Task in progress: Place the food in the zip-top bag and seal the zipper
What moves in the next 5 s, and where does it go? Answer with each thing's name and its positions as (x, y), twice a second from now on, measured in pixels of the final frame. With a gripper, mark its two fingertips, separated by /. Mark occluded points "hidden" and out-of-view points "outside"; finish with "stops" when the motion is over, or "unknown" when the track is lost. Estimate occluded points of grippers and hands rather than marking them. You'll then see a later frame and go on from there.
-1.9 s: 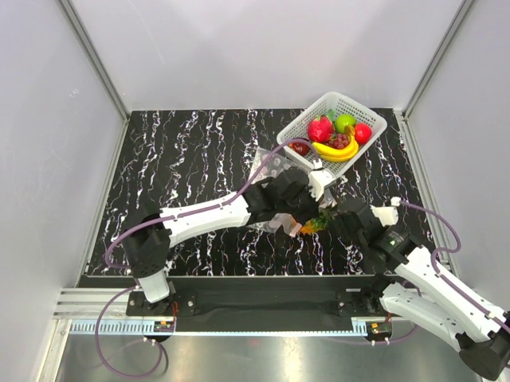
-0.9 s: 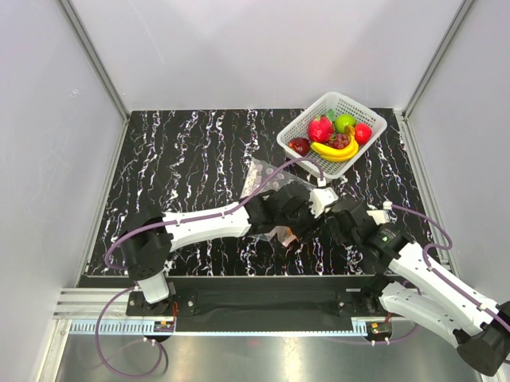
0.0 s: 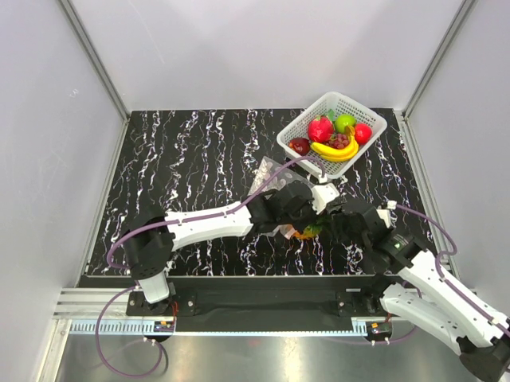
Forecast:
toy pineapple: (309, 225) (304, 221) (288, 200) (272, 181) (270, 175) (272, 173) (273, 172) (271, 171) (272, 170) (276, 173) (285, 182)
clear dotted zip-top bag: (277, 200) (265, 204) (252, 200) (248, 194) (250, 192) (254, 191) (255, 191) (252, 189) (251, 188) (254, 191) (262, 198)
robot's left gripper: (315, 220)/(315, 220) (307, 218)/(307, 218) (288, 193)/(288, 193) (263, 173)/(263, 173) (263, 167)/(263, 167) (264, 165)/(264, 165) (264, 164)/(264, 164) (265, 164)/(265, 164) (265, 165)/(265, 165) (268, 164)/(268, 164) (280, 172)/(280, 172)
robot's right gripper: (321, 207)/(324, 222) (346, 189)/(353, 209) (332, 189)/(342, 200) (308, 193)/(311, 197) (294, 188)/(297, 189) (292, 190)/(295, 191) (293, 189)/(296, 189) (292, 188)/(295, 188) (290, 185)/(293, 186) (290, 186)/(296, 187) (297, 197)/(304, 198)

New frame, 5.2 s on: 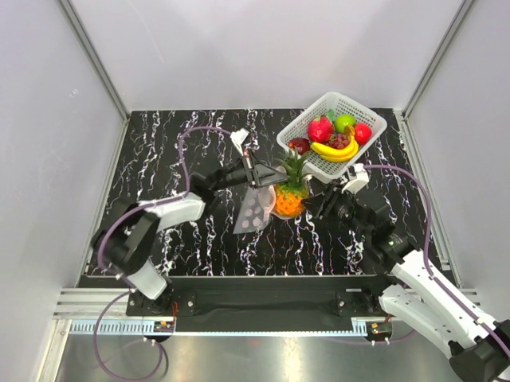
toy pineapple: (291, 189) (303, 207) (295, 199) (294, 200) (292, 199) (292, 199) (292, 197) (292, 189) (291, 175) (290, 163) (290, 169)
clear dotted zip-top bag: (267, 203) (278, 217) (275, 212) (275, 212) (275, 212) (275, 212) (278, 211) (282, 206) (286, 195) (280, 183) (265, 176)
robot's left gripper: (288, 177)/(288, 177) (295, 191)/(295, 191) (287, 184)/(287, 184) (285, 185)/(285, 185) (282, 186)/(282, 186) (281, 187)/(281, 187) (279, 187)/(279, 187) (279, 185)/(279, 185) (278, 177)/(278, 177) (277, 155)/(277, 155) (285, 159)/(285, 159)
robot's right gripper: (302, 200)/(309, 201) (303, 203)/(313, 205) (307, 206)/(318, 209) (311, 228)/(316, 232) (303, 222)/(308, 226) (303, 223)/(308, 227) (305, 221)/(309, 224) (309, 211)/(309, 211) (315, 197)/(315, 197) (308, 186)/(308, 186) (296, 189)/(296, 189)

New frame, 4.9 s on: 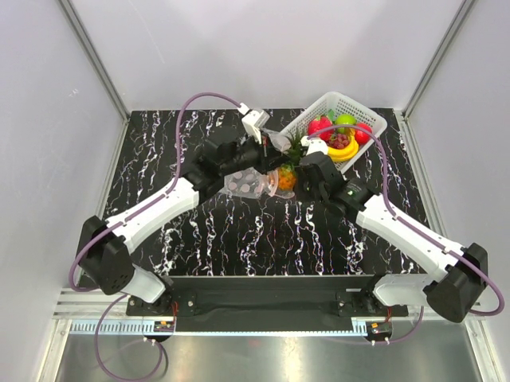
toy pineapple: (288, 166) (298, 183) (295, 183) (301, 199) (304, 204) (304, 205) (237, 170) (237, 187) stops
clear dotted zip-top bag: (257, 170) (292, 199) (293, 194) (295, 197) (296, 198) (295, 197) (248, 169) (247, 188) (249, 189) (252, 190) (254, 191)
robot's left gripper: (290, 159)/(290, 159) (283, 169)/(283, 169) (271, 172)/(280, 175) (257, 169)/(271, 174) (255, 182)/(269, 185) (269, 180)/(269, 180) (248, 156)/(248, 156) (250, 180)/(250, 180) (250, 178)/(250, 178) (258, 179)/(258, 179) (261, 184)/(261, 184)
robot's right gripper: (295, 188)/(295, 188) (299, 177)/(299, 177) (300, 173)/(300, 173) (304, 191)/(304, 191) (305, 189)/(305, 189) (298, 186)/(298, 186) (283, 184)/(295, 184) (308, 166)/(323, 168) (324, 135)/(344, 141) (333, 133)/(355, 139) (341, 141)/(348, 143)

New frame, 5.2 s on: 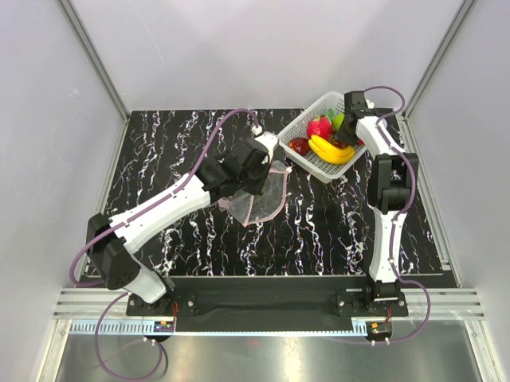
toy pineapple: (241, 186) (243, 186) (245, 186) (249, 185) (258, 182) (257, 182) (258, 180) (258, 178) (258, 177) (256, 180) (257, 183)
clear dotted zip-top bag: (255, 192) (256, 189) (257, 186) (260, 183) (266, 180) (266, 178) (267, 175) (268, 173) (266, 172) (263, 174) (260, 180)
purple grape bunch: (338, 141) (334, 144) (330, 147) (322, 154) (300, 171) (280, 170) (281, 160) (279, 151) hidden (269, 162) (271, 171)
robot's left gripper: (261, 184)/(261, 184) (260, 184)/(260, 184) (264, 175)/(264, 175) (269, 167)/(269, 167) (274, 162)/(274, 162) (270, 160)/(270, 160) (269, 161)/(269, 161) (269, 160)/(269, 160) (264, 156)/(264, 156) (254, 155)/(254, 155) (249, 165)/(249, 165)
robot's right gripper: (342, 142)/(347, 144) (346, 124)/(351, 127) (341, 126)/(346, 128) (331, 150)/(335, 149) (305, 168)/(307, 167) (282, 168)/(286, 168) (291, 156)/(297, 156) (284, 144)/(290, 143) (264, 155)/(284, 152) (292, 127)/(311, 126) (325, 123)/(342, 128)

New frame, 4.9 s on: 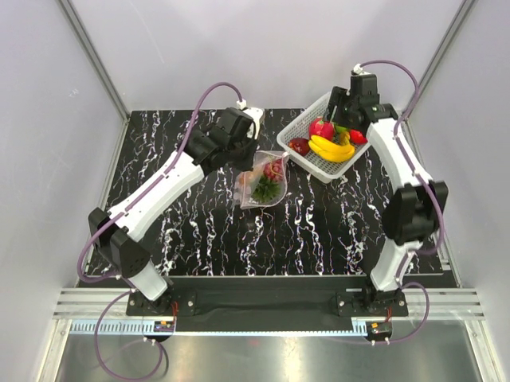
toy pineapple: (258, 183) (255, 184) (251, 185) (249, 186) (248, 186) (237, 185) (242, 184) (240, 185) (238, 183) stops
clear dotted zip-top bag: (261, 180) (257, 181) (252, 181) (250, 181) (250, 181) (240, 177) (246, 179) (244, 178) stops
purple grape bunch: (273, 170) (266, 176) (259, 182) (257, 184) (257, 182) (249, 180) (259, 178) (254, 177) hidden (255, 177) (256, 177)
dark red apple: (299, 146) (299, 146) (299, 146) (300, 144) (310, 143) (305, 122) (282, 151) (255, 167) (253, 190) stops
robot's left gripper: (251, 163)/(251, 163) (246, 164)/(246, 164) (246, 158)/(246, 158) (246, 156)/(246, 156) (244, 155)/(244, 155) (240, 146)/(240, 146) (250, 152)/(250, 152) (251, 151)/(251, 151) (246, 152)/(246, 152) stops
robot's right gripper: (325, 118)/(343, 123) (307, 126)/(327, 137) (292, 141)/(306, 159) (294, 140)/(306, 156) (305, 140)/(317, 153) (298, 123)/(313, 127) (278, 165)/(289, 158) (251, 182)/(266, 175) (246, 180)/(269, 171) (268, 183)/(283, 181) (262, 189)/(271, 188)

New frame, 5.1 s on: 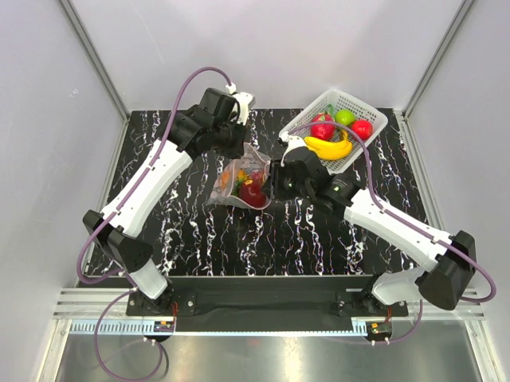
toy pineapple: (235, 181) (250, 192) (272, 211) (267, 218) (263, 227) stops
clear dotted zip-top bag: (241, 179) (252, 181) (266, 187) (266, 196) (266, 205) (267, 209) (265, 208) (262, 207) (259, 206) stops
purple grape bunch: (256, 177) (272, 183) (291, 193) (283, 202) (276, 211) (275, 217) (274, 217) (271, 216) (269, 215) stops
dark red apple: (252, 193) (255, 189) (261, 191) (264, 197) (267, 203) (269, 210) (267, 209) (264, 210) (261, 210) stops
robot's left gripper: (243, 152)/(243, 152) (246, 153)/(246, 153) (239, 159)/(239, 159) (247, 167)/(247, 167) (265, 179)/(265, 179) (267, 191)/(267, 191) (261, 185)/(261, 185) (256, 184)/(256, 184) (253, 182)/(253, 182) (251, 184)/(251, 184) (245, 181)/(245, 181)
robot's right gripper: (264, 189)/(270, 188) (270, 167)/(270, 167) (280, 181)/(280, 181) (276, 179)/(276, 179) (269, 173)/(269, 173) (275, 188)/(293, 186) (300, 147)/(316, 144) (298, 163)/(304, 154) (292, 160)/(294, 146) (280, 154)/(278, 141) (269, 156)/(268, 150)

